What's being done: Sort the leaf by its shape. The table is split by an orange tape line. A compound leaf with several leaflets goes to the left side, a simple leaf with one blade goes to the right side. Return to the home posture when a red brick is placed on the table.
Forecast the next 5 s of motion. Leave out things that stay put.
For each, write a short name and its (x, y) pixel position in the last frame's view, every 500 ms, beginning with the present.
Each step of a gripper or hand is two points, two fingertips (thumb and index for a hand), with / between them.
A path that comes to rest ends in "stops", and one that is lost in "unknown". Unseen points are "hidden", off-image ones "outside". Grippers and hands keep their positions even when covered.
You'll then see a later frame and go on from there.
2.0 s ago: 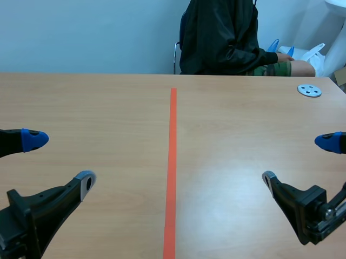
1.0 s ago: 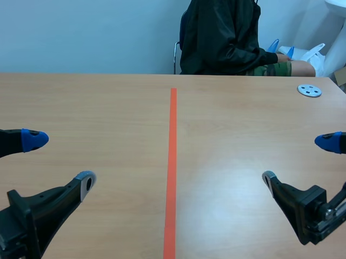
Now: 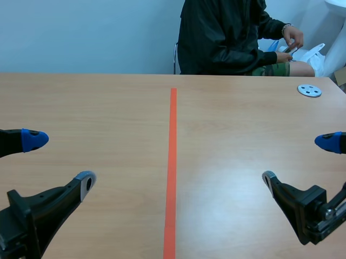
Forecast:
white tile with three-lobed leaf: (290, 49) (280, 34) (260, 34) (255, 42) (192, 97) (173, 169) (172, 183) stops
hand on the left: (289, 53)/(292, 58) (280, 40)/(282, 43) (257, 40)/(263, 46) (251, 43)/(256, 50) (189, 88)/(182, 105) (181, 158)/(161, 166) (222, 108)/(213, 109) (260, 46)/(265, 45) (261, 54)/(264, 57) stops
hand on the right: (289, 45)/(295, 47) (284, 28)/(291, 35) (271, 30)/(278, 39) (261, 30)/(260, 55) (252, 57)/(255, 72) (251, 69)/(258, 77) (251, 64)/(253, 74) (262, 53)/(262, 65) (298, 38)/(305, 44) outside outside
robot's left gripper: (48, 143)/(90, 173) (48, 143)/(90, 173) (48, 143)/(90, 173) (48, 143)/(90, 173) (48, 143)/(90, 173) (48, 143)/(90, 173) (48, 143)/(90, 173) (51, 143)/(92, 176) (82, 168)/(116, 201) (122, 178)/(150, 213) (147, 173)/(174, 204)

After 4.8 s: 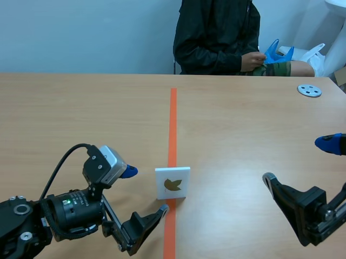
white tile with three-lobed leaf: (172, 183) (172, 183) (172, 183) (174, 184) (113, 132) (58, 100) (38, 117) (41, 128) (46, 137) stops
white tile with fern leaf: hidden hidden hidden (263, 58) (271, 44) (278, 34) (279, 37) (279, 38) (277, 35) stops
hand on the left: (263, 54)/(266, 57) (263, 54)/(266, 57) (263, 54)/(266, 57) (263, 54)/(266, 58) (267, 49)/(272, 50) (270, 44)/(277, 45) (269, 44)/(277, 46) (268, 45)/(276, 47) (267, 44)/(277, 45) (268, 44)/(278, 44) (268, 43)/(278, 42)
hand on the right: outside outside outside outside outside (280, 28)/(279, 36) (281, 49)/(289, 56) (292, 61)/(298, 70) (307, 67)/(312, 74) outside outside
robot's left gripper: (138, 175)/(166, 205) (159, 172)/(187, 202) (176, 175)/(187, 187) (180, 179)/(180, 179) (156, 119)/(156, 119) (56, 92)/(57, 92) (34, 110)/(34, 110) (40, 122)/(41, 122) (39, 130)/(50, 129) (23, 99)/(59, 100) (70, 105)/(107, 125)

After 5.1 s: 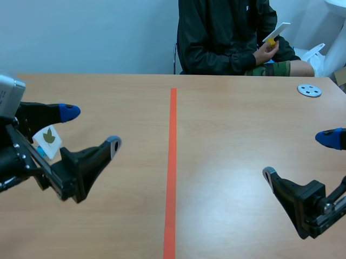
white tile with fern leaf: (276, 33) (276, 34) (263, 26) (227, 81) (185, 151) (169, 179) stops
hand on the left: (268, 43)/(278, 42) (270, 44)/(279, 41) (255, 38)/(266, 37) (225, 83)/(223, 88) (190, 141)/(173, 154) (196, 141)/(179, 155) (230, 101)/(223, 111) (264, 61)/(266, 68) (270, 53)/(275, 59) stops
robot's left gripper: (78, 113)/(115, 136) (95, 159)/(136, 185) (95, 155)/(137, 180) (95, 155)/(137, 180) (95, 155)/(137, 180) (95, 155)/(137, 180) (95, 155)/(137, 180) (95, 153)/(137, 178) stops
robot's right gripper: (270, 169)/(319, 138) (270, 169)/(319, 139) (270, 171)/(319, 140) (270, 171)/(319, 140) (270, 171)/(319, 140) (270, 171)/(319, 140) (270, 171)/(319, 140) (270, 171)/(319, 140) (242, 193)/(282, 161) (205, 196)/(234, 161) (168, 196)/(196, 161)

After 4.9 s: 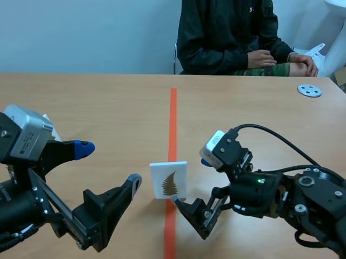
white tile with fern leaf: (169, 180) (169, 180) (167, 182) (165, 186) (195, 163) (245, 135) (296, 127) (324, 126) (316, 137) (312, 140) (312, 140)
robot's left gripper: (95, 151)/(137, 175) (95, 151)/(137, 176) (95, 151)/(136, 177) (95, 151)/(136, 177) (95, 151)/(136, 177) (95, 151)/(136, 177) (95, 151)/(136, 177) (95, 151)/(136, 177) (95, 143)/(136, 169) stops
robot's right gripper: (175, 196)/(202, 163) (147, 206)/(174, 168) (154, 197)/(167, 178) (160, 191)/(162, 188) (179, 163)/(181, 161) (254, 130)/(256, 129) (311, 118)/(314, 117) (316, 126)/(318, 126) (310, 135)/(314, 135) (296, 137)/(319, 139) (305, 93)/outside

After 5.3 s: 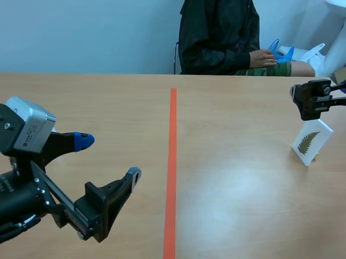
white tile with star-shaped leaf: hidden hidden hidden (272, 38) (262, 28) (229, 57) (187, 128) (169, 181) (168, 187) stops
hand on the left: (271, 52)/(275, 58) (271, 52)/(275, 58) (271, 52)/(275, 58) (269, 40)/(276, 44) (256, 36)/(265, 38) (221, 61)/(229, 69) (185, 123)/(180, 139) (183, 170)/(158, 178) (233, 100)/(223, 98) (267, 50)/(270, 49) (271, 52)/(273, 54)
hand on the right: outside outside outside (275, 29)/(275, 36) (292, 31)/(295, 41) (294, 51)/(303, 60) (287, 61)/(298, 71) (288, 63)/(299, 74) (284, 61)/(294, 72) stops
robot's left gripper: (95, 143)/(136, 169) (95, 143)/(136, 169) (95, 148)/(135, 172) (95, 152)/(135, 176) (95, 153)/(135, 177) (95, 153)/(135, 177) (95, 153)/(135, 177) (95, 153)/(135, 177) (102, 158)/(140, 185) (114, 170)/(148, 199) (138, 173)/(169, 202)
robot's right gripper: (295, 89)/(339, 86) (261, 131)/(304, 115) (247, 160)/(290, 140) stops

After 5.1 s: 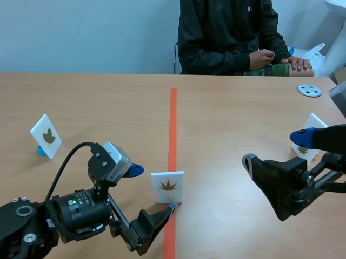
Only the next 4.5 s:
white tile with star-shaped leaf: (168, 187) (168, 187) (168, 188) (153, 181) (113, 162) (73, 144) (50, 142) (40, 151) (34, 158) (36, 159)
robot's left gripper: (143, 173)/(173, 203) (161, 169)/(190, 198) (170, 178)/(187, 197) (177, 185)/(177, 186) (166, 155)/(166, 155) (96, 141)/(96, 141) (47, 140)/(48, 140) (44, 142)/(44, 142) (36, 152)/(36, 152) (33, 153)/(41, 151)

